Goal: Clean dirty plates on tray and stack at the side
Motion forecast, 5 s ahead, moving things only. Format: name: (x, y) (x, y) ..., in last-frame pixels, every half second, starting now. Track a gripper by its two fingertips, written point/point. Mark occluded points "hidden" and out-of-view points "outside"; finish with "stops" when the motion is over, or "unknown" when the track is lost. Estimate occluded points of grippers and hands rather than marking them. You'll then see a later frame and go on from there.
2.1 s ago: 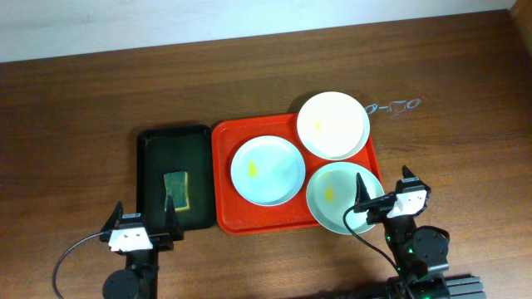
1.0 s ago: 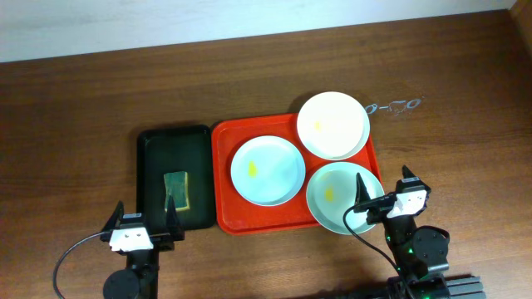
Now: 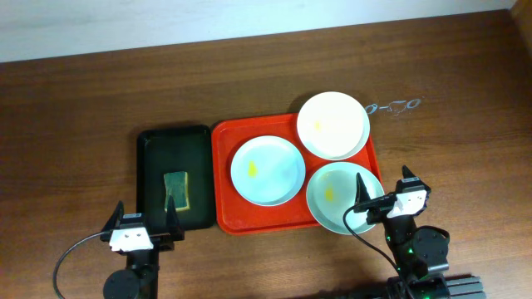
robot's right gripper: (359, 175)/(402, 168) (359, 175)/(402, 168) (354, 179)/(396, 170) (376, 142)/(428, 129) (345, 129)/(352, 129) (305, 150)/(324, 149) (298, 162)/(318, 163) (294, 157)/(311, 159) (299, 159)/(309, 160) stops

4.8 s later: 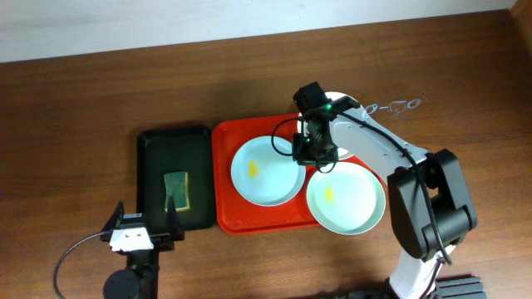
robot's left gripper: (124, 202)/(169, 197) (124, 202)/(169, 197) (124, 202)/(169, 197) (124, 202)/(169, 197) (124, 202)/(169, 197) (124, 202)/(169, 197) (124, 202)/(169, 197) (124, 202)/(169, 197) (124, 202)/(169, 197) (123, 201)/(169, 197) (96, 188)/(155, 191)

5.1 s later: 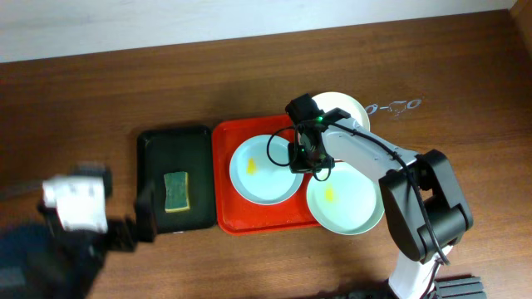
green and yellow sponge: (176, 192) (176, 192) (176, 192) (176, 192) (176, 192) (176, 192) (176, 192) (173, 177) (168, 153) (169, 157) (170, 159)
robot's left gripper: (90, 179)/(151, 183) (150, 158)/(163, 158) (171, 167)/(188, 166) (172, 190)/(190, 187) (165, 191)/(186, 189) (166, 192)/(188, 189) (167, 195)/(185, 192) (175, 194)/(175, 194) (160, 152)/(160, 152) (167, 159)/(167, 159) (168, 161)/(168, 161)

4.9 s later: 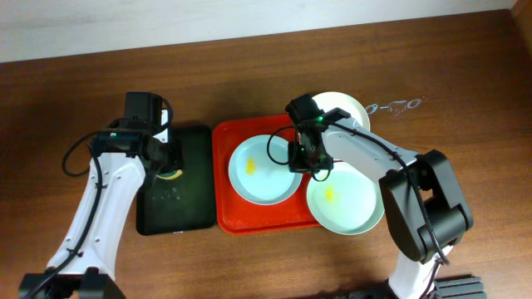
light blue plate: (265, 169) (265, 169) (263, 169) (256, 169) (255, 167) stops
green and yellow sponge: (170, 159) (170, 159) (202, 146) (243, 149) (240, 151) (238, 152) (238, 154) (242, 157) (245, 155) (242, 150) (238, 154)
robot's left gripper: (168, 161)/(168, 161) (168, 161)/(168, 161) (179, 146)/(179, 146) (244, 150)/(244, 150) (243, 155)/(243, 155) (240, 155)/(240, 155) (240, 151)/(240, 151) (241, 158)/(241, 158) (257, 168)/(257, 168) (240, 144)/(240, 144) (239, 155)/(239, 155)
robot's right gripper: (301, 169)/(301, 169) (301, 172)/(302, 172) (301, 171)/(301, 171) (292, 174)/(292, 174) (289, 166)/(297, 167) (290, 165)/(290, 165) stops

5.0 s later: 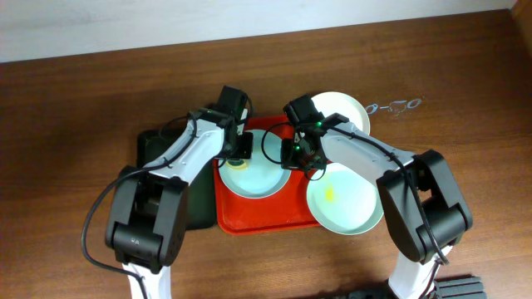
green and yellow sponge: (238, 154) (250, 162) (260, 159) (251, 157) (248, 157) (239, 150) (256, 159) (215, 148) (179, 170) (180, 181) (180, 184)
robot's left gripper: (239, 155)/(239, 155) (255, 167)/(255, 167) (260, 161)/(260, 161) (249, 156)/(249, 156) (262, 165)/(262, 165) (241, 152)/(241, 152) (263, 164)/(263, 164) (218, 149)/(218, 149) (179, 178)/(179, 178) (152, 168)/(180, 162) (93, 152)/(137, 131)

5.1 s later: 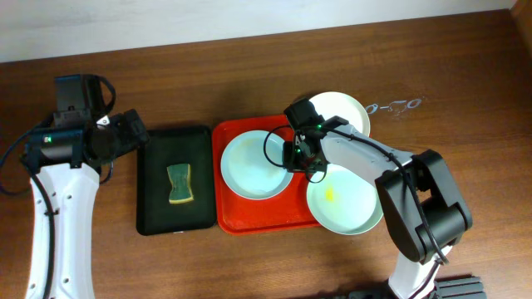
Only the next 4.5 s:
light blue plate: (257, 164) (266, 159) (233, 157) (183, 177) (159, 177) (150, 174) (176, 177) (296, 108) (414, 133) (417, 141)
robot's right gripper: (289, 167)/(296, 168) (302, 161)/(302, 161) (267, 158)/(267, 158) (223, 164)/(224, 164) (188, 156)/(188, 156) (181, 151)/(181, 150) (207, 154)/(207, 154) (339, 112)/(339, 112) (446, 158)/(446, 158) (449, 162)/(449, 162)

